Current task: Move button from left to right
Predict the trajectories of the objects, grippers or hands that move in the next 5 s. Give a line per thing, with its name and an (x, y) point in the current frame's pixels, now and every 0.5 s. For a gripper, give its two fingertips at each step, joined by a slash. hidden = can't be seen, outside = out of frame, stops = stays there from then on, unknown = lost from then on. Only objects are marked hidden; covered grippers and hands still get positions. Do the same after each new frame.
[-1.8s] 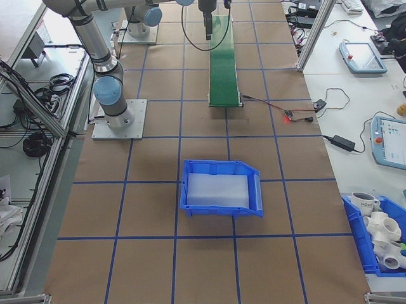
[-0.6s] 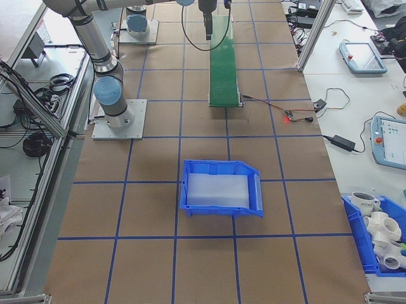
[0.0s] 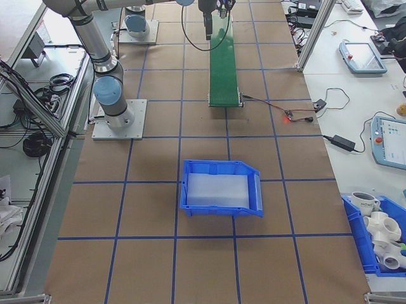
green push button: (223, 13) (223, 16) hidden hidden hidden hidden hidden (223, 58) hidden hidden hidden
left gripper: (209, 40)/(209, 37) (209, 40)/(209, 37) (212, 43)/(212, 40) (219, 50)/(219, 46) (225, 56)/(225, 53) (228, 61)/(228, 57) (228, 65)/(228, 61) (228, 65)/(228, 61) (226, 69)/(226, 65) (225, 76)/(225, 72) (228, 83)/(230, 79)

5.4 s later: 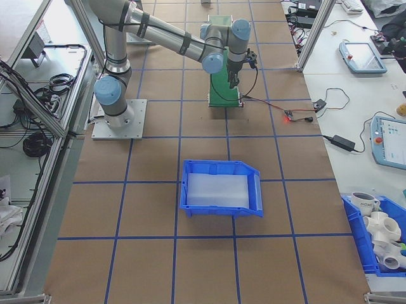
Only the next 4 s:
green push button: hidden hidden (221, 152) (221, 169) (220, 188) stops
left gripper: (232, 89)/(234, 85) (229, 120)/(227, 117) (226, 151)/(219, 148) (225, 174)/(216, 172) (225, 189)/(215, 188) (223, 151)/(218, 148) (221, 112)/(221, 109) (219, 77)/(223, 73) (217, 59)/(220, 55)

